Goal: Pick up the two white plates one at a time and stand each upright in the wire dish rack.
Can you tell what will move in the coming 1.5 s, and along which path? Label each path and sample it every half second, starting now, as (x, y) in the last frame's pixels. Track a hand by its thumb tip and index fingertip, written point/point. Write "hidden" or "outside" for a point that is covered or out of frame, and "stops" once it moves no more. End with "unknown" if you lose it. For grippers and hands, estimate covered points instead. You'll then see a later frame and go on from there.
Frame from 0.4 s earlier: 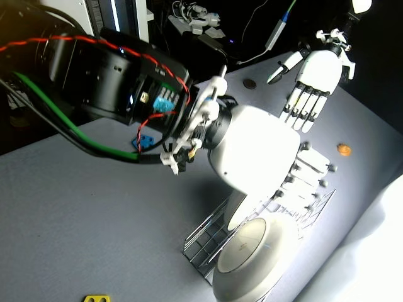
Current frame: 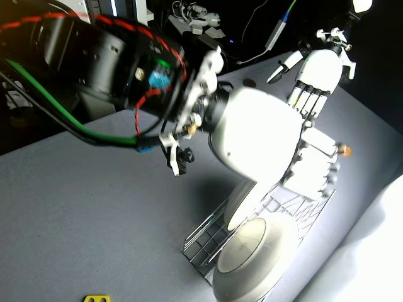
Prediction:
left robot hand: (281, 160)/(328, 165) (282, 155)/(321, 155) (277, 154)/(314, 154) (272, 154)/(309, 153)
right robot hand: (268, 82)/(279, 124) (261, 74)/(271, 109) (255, 70)/(263, 106) (251, 67)/(257, 103)

